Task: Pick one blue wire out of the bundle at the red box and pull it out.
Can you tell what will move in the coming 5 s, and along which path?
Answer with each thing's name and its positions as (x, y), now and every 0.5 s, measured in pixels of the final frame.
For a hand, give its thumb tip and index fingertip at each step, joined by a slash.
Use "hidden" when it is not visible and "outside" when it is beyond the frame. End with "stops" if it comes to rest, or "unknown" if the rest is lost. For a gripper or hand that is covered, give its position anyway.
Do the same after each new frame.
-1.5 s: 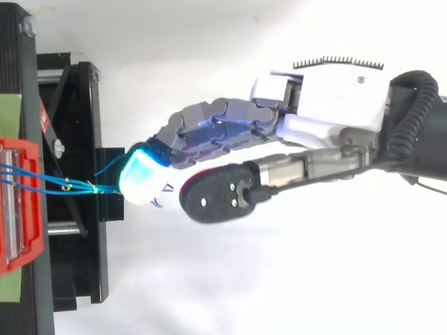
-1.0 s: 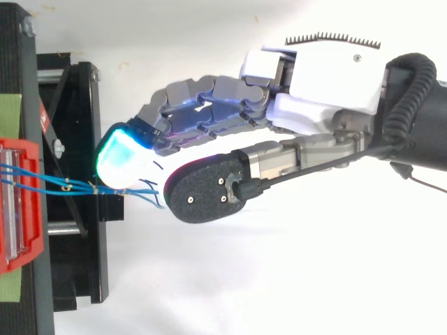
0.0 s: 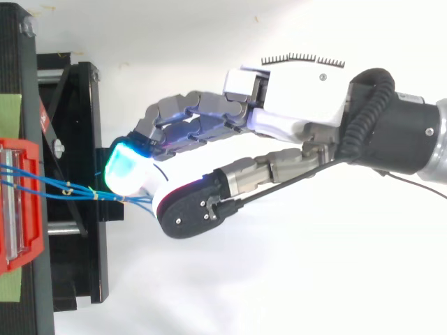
blue wire: (94, 192) (92, 217) (90, 243) (89, 246) (88, 235) (87, 225) (87, 223) (87, 223) (98, 241) (132, 216) (133, 220)
blue wire: (91, 198) (89, 223) (88, 248) (86, 252) (84, 244) (82, 235) (82, 235) (82, 235) (94, 256) (123, 234) (126, 236)
blue wire: (89, 193) (87, 218) (85, 242) (83, 246) (83, 237) (82, 228) (82, 226) (82, 226) (92, 238) (125, 214) (127, 217)
five-fingered robot hand: (156, 215)/(120, 191) (139, 242)/(109, 219) (121, 270)/(99, 247) (110, 276)/(91, 254) (103, 268)/(84, 246) (96, 260)/(78, 239) (98, 254)/(83, 240) (99, 251)/(87, 241) (121, 278)/(108, 269) (164, 260)/(155, 247) (165, 264)/(155, 250)

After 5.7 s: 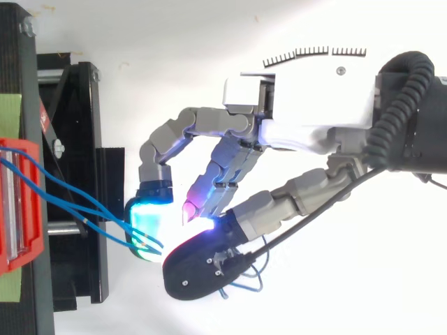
blue wire: (131, 229) (131, 239) (132, 239) (133, 239) (131, 254) (130, 272) (128, 290) (131, 284) (135, 278) (138, 276) (141, 279)
blue wire: (126, 244) (126, 251) (126, 247) (127, 244) (124, 261) (119, 283) (115, 305) (119, 297) (123, 289) (125, 286) (127, 288)
blue wire: (126, 225) (126, 234) (127, 239) (129, 245) (123, 240) (116, 234) (108, 227) (105, 230) (102, 233) stops
five-fingered robot hand: (164, 277)/(152, 260) (168, 288)/(155, 269) (170, 295)/(159, 273) (173, 301)/(163, 276) (181, 312)/(167, 294) (189, 323)/(172, 314) (198, 334)/(177, 334) (190, 325)/(175, 331) (182, 315)/(173, 327) (183, 318)/(174, 327) (191, 330)/(179, 330)

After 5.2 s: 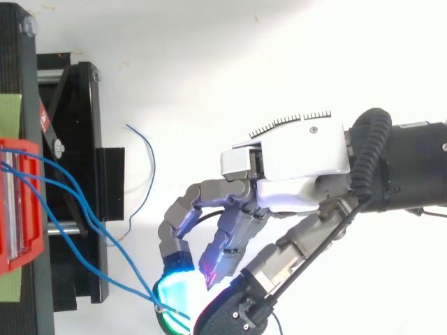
blue wire: (142, 280) (138, 280) (149, 276) (150, 276) (149, 286) (143, 306) (141, 318) (148, 307) (150, 303) (154, 294) (156, 285)
blue wire: (128, 289) (126, 289) (133, 281) (134, 281) (133, 289) (128, 306) (127, 315) (133, 289) (138, 290) (127, 284) (117, 279)
five-fingered robot hand: (193, 334)/(180, 332) (183, 327)/(177, 332) (198, 334)/(189, 326) (199, 334)/(190, 325) (204, 334)/(192, 334) (205, 334)/(191, 334) (200, 334)/(188, 334) (202, 331)/(183, 333) (214, 334)/(182, 332) (224, 334)/(198, 334) (227, 334)/(210, 334)

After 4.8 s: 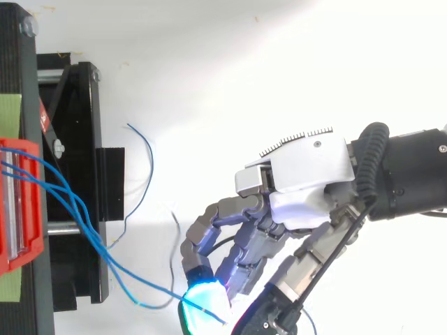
blue wire: (157, 287) (155, 283) (154, 276) (155, 272) (154, 224) (153, 175) (151, 154) (148, 150) (144, 147) stops
blue wire: (119, 278) (115, 279) (113, 269) (112, 262) (118, 237) (123, 212) (125, 204) (124, 206) (117, 203) (99, 176) (105, 181)
five-fingered robot hand: (230, 334)/(211, 334) (221, 334)/(209, 334) (219, 334)/(210, 334) (223, 334)/(213, 334) (231, 270)/(222, 264) (240, 205)/(231, 195) (240, 176)/(231, 165) (236, 172)/(226, 160) (230, 170)/(218, 159) stops

